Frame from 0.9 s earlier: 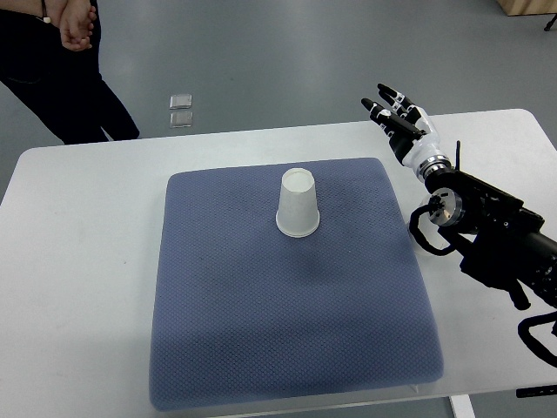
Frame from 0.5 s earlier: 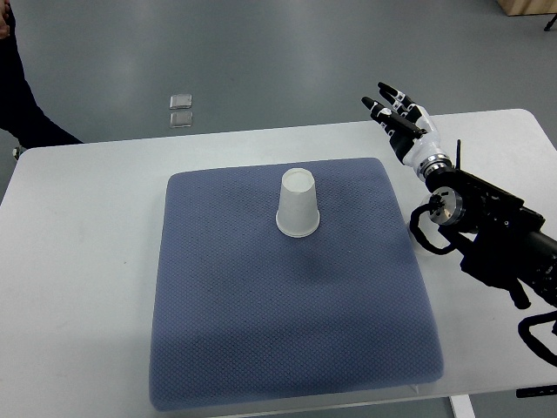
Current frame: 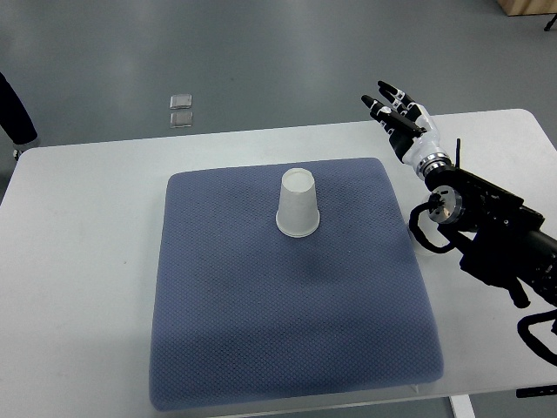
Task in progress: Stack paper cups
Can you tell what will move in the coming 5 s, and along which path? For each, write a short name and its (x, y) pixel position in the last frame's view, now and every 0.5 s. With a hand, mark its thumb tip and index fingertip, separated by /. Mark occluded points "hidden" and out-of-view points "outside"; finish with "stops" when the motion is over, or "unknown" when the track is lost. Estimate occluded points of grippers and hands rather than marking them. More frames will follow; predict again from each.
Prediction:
white paper cup: (431, 225) (431, 225) (431, 225) (431, 225) (431, 225) (431, 225) (431, 225) (431, 225) (430, 225) (436, 196) (424, 146)
five-fingered robot hand: (364, 98)/(379, 83) (361, 91)/(378, 75) (384, 93)/(389, 61) (411, 144)/(396, 108) (435, 222)/(400, 197) (446, 232)/(412, 210) (439, 235)/(406, 214) (435, 234)/(406, 217) (429, 231)/(407, 217) (437, 203)/(416, 188) (424, 152)/(403, 138)

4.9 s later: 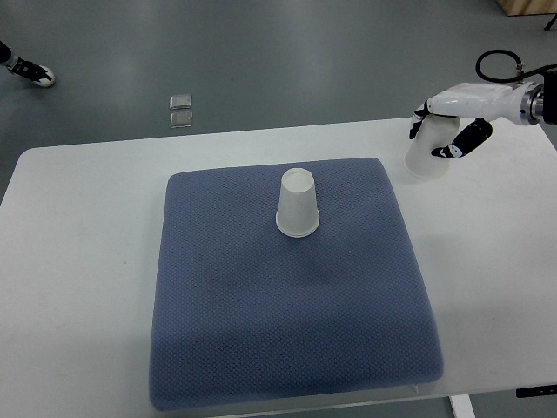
white paper cup: (432, 146) (372, 147) (311, 148) (296, 160) (296, 162) (296, 158) (299, 163) (299, 188) (298, 199) stops
five-fingered robot hand: (432, 152)/(411, 138) (373, 153)/(349, 139) (314, 153)/(287, 141) (298, 165)/(272, 154) (296, 168)/(271, 157) (297, 164)/(271, 152) (304, 169)/(275, 155) (312, 173)/(278, 155) (300, 127)/(266, 95) (311, 27)/(317, 12) (352, 45)/(354, 24)

